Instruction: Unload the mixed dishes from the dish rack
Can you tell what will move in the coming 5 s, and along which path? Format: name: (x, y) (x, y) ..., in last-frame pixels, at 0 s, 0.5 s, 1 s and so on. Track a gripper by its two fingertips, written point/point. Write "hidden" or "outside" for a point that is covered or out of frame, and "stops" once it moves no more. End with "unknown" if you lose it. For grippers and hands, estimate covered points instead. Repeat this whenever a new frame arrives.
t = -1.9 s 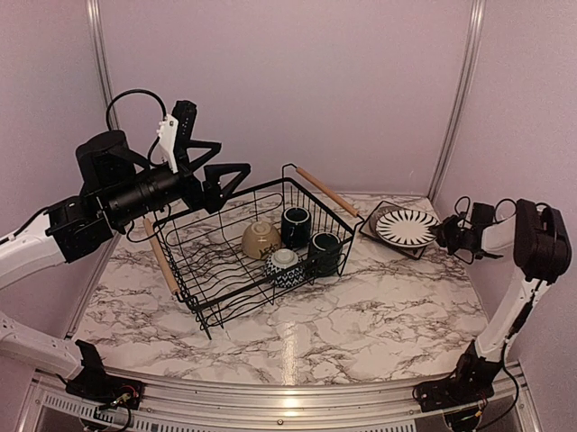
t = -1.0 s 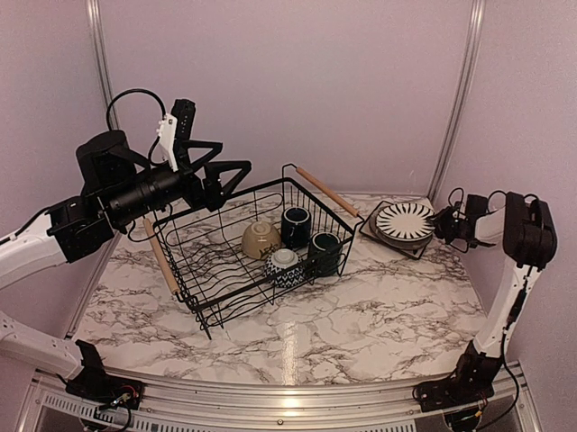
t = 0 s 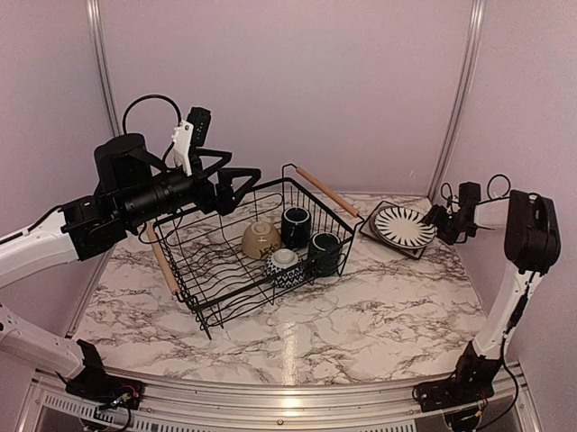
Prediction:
zigzag-patterned bowl with red interior: (285, 269) (285, 269) (285, 269) (285, 269) (285, 269) (284, 271) (284, 272) (275, 274) stops
robot's left gripper: (230, 157)/(260, 173) (228, 166)/(264, 175) (244, 177)/(279, 182) (268, 218)/(298, 224) (269, 241)/(298, 248) (269, 247)/(295, 254) (272, 253)/(297, 261) (268, 252)/(289, 260) (256, 251)/(284, 262) (258, 257)/(282, 266) (259, 259)/(280, 267)
robot's right gripper: (421, 221)/(436, 234) (419, 222)/(435, 235) (434, 216)/(453, 228) (432, 212)/(455, 223) (444, 171)/(468, 185) (443, 172)/(465, 186) (442, 175)/(464, 188) (441, 176)/(463, 190) stops

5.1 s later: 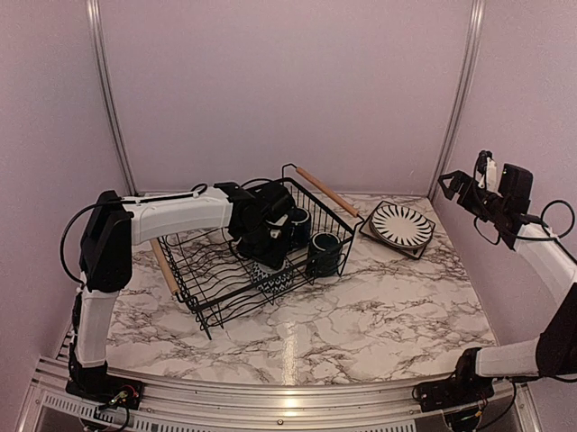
zigzag-patterned bowl with red interior: (272, 274) (272, 274) (268, 264) (267, 230) (265, 184) (267, 170) (275, 167) (282, 173) (382, 143) (442, 198) (448, 252)
robot's left gripper: (260, 259)/(280, 266) (262, 258)/(278, 265) (258, 248)/(275, 254) (253, 214)/(271, 219) (238, 167)/(257, 167) (242, 162)/(259, 159) (250, 160)/(265, 156) (240, 164)/(268, 157) (213, 151)/(244, 144) (217, 156)/(250, 150) (219, 158)/(251, 152)
robot's right gripper: (439, 178)/(461, 192) (439, 179)/(460, 193) (434, 176)/(456, 190) (388, 149)/(408, 161) (303, 161)/(318, 173) (280, 155)/(285, 170) (279, 152)/(278, 157) (277, 159)/(277, 160) (366, 129)/(367, 129) (427, 186)/(429, 187) (428, 254)/(429, 254)

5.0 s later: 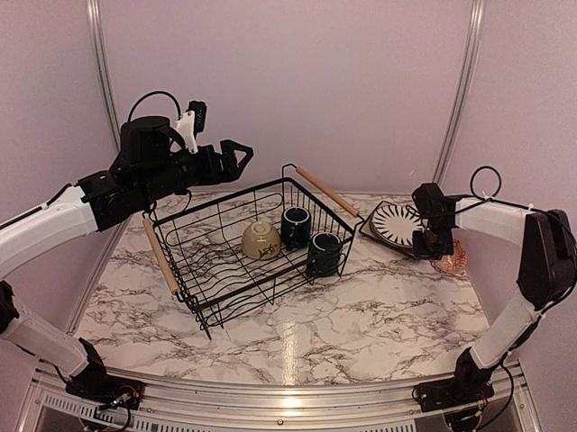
zigzag-patterned bowl with red interior: (448, 257) (448, 267) stops
robot's left gripper: (219, 158)/(251, 152) (221, 161)/(254, 156) (232, 172)/(265, 169) (242, 191)/(276, 192) (253, 209)/(286, 214) (258, 216)/(285, 223) (277, 230)/(295, 233) (284, 229)/(297, 232) (282, 231)/(295, 234) (284, 235)/(293, 238) (287, 237)/(291, 238)
robot's right gripper: (428, 256)/(429, 256) (429, 268)/(430, 268) (425, 272)/(430, 272) (416, 265)/(433, 264) (418, 234)/(444, 235) (413, 213)/(439, 216) (410, 208)/(435, 212) (407, 205)/(432, 210) stops

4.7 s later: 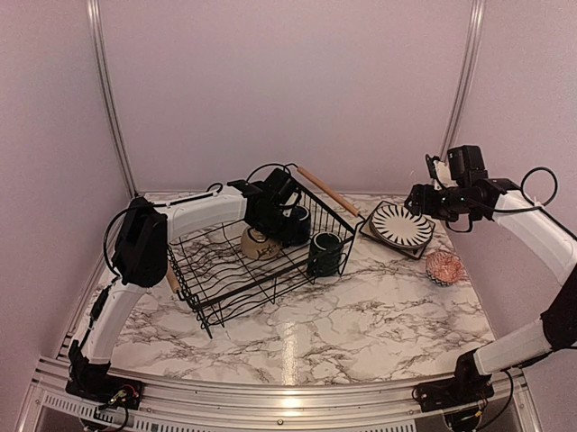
navy blue mug: (296, 226) (295, 219) (289, 193) (282, 151) (294, 146) (299, 147) (307, 148) (357, 143) (414, 175) (422, 223) (412, 250)
robot's left gripper: (285, 236)/(291, 238) (286, 239)/(290, 240) (278, 201)/(282, 202) (272, 168)/(275, 167) (289, 159)/(289, 157) (292, 167)/(292, 164) (293, 169)/(293, 165) (284, 168)/(287, 156) (274, 177)/(289, 169) stops
robot's right gripper: (404, 204)/(428, 209) (404, 204)/(428, 209) (401, 199)/(425, 205) (346, 152)/(364, 158) (296, 150)/(305, 155) (300, 141)/(303, 143) (302, 141)/(303, 141) (345, 130)/(346, 130) (402, 174)/(404, 174) (412, 224)/(414, 223) (394, 252)/(395, 252)

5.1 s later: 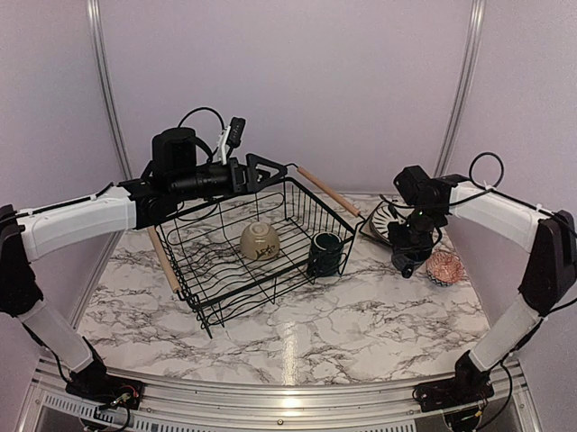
navy blue mug: (409, 255) (401, 255) (396, 256) stops
dark green mug: (325, 255) (325, 255) (325, 255) (325, 255) (325, 255) (325, 255) (325, 255) (321, 252) (320, 250) (314, 247) (302, 204)
robot's left gripper: (268, 176)/(285, 171) (266, 177)/(283, 171) (257, 177)/(277, 169) (263, 190)/(285, 186) (291, 227)/(312, 233) (299, 248)/(315, 255) (305, 253)/(320, 259) (298, 252)/(310, 258) (305, 263)/(312, 266) (302, 259)/(305, 261) (288, 216)/(292, 218)
robot's right gripper: (395, 253)/(397, 252) (387, 255)/(388, 255) (384, 257)/(387, 257) (380, 245)/(397, 244) (393, 212)/(418, 211) (402, 193)/(428, 194) (402, 190)/(428, 191) (400, 189)/(425, 191) (401, 187)/(429, 188) (401, 184)/(430, 186) (395, 176)/(423, 180)

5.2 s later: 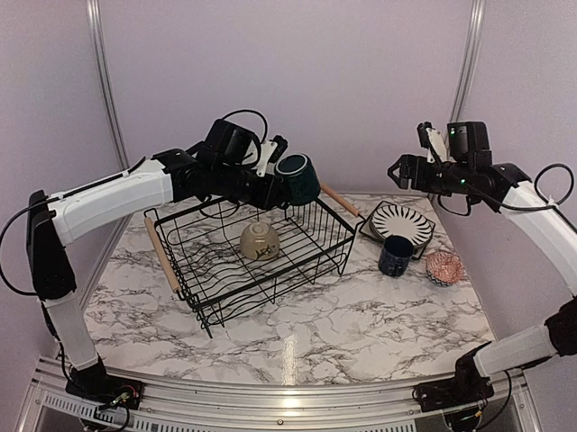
dark green mug: (297, 181) (295, 162) (301, 146) (307, 151) (315, 151) (331, 154) (383, 178) (409, 247) (408, 287) (400, 293) (394, 297)
robot's left gripper: (284, 196)/(288, 197) (285, 184)/(288, 183) (293, 163)/(293, 161) (300, 173)/(300, 171) (308, 175)/(308, 173) (312, 180)/(312, 173) (280, 171)/(288, 163) (271, 172)/(285, 166) (262, 163)/(277, 159) (259, 169)/(275, 165) (256, 177)/(277, 173)
robot's right gripper: (388, 171)/(413, 177) (343, 149)/(358, 156) (316, 152)/(324, 159) (310, 144)/(314, 150) (313, 140)/(315, 144) (315, 144)/(315, 145) (372, 166)/(374, 166) (393, 248)/(396, 247) (387, 295)/(389, 294) (380, 295)/(383, 295) (376, 297)/(381, 297)

